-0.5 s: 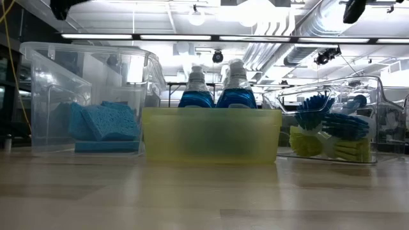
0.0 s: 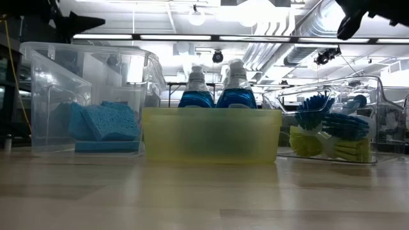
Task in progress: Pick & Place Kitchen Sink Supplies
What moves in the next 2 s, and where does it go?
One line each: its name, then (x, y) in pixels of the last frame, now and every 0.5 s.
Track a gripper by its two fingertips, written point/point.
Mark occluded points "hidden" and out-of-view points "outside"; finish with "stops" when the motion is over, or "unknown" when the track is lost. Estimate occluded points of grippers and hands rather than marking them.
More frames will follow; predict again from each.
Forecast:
robot's left gripper: (104, 15)/outside (107, 29)/(103, 4) (105, 54)/(105, 32) (105, 58)/(106, 37) (105, 62)/(105, 42)
robot's right gripper: outside outside outside/(317, 11) (321, 9)/(313, 21) (309, 37)/(305, 47)

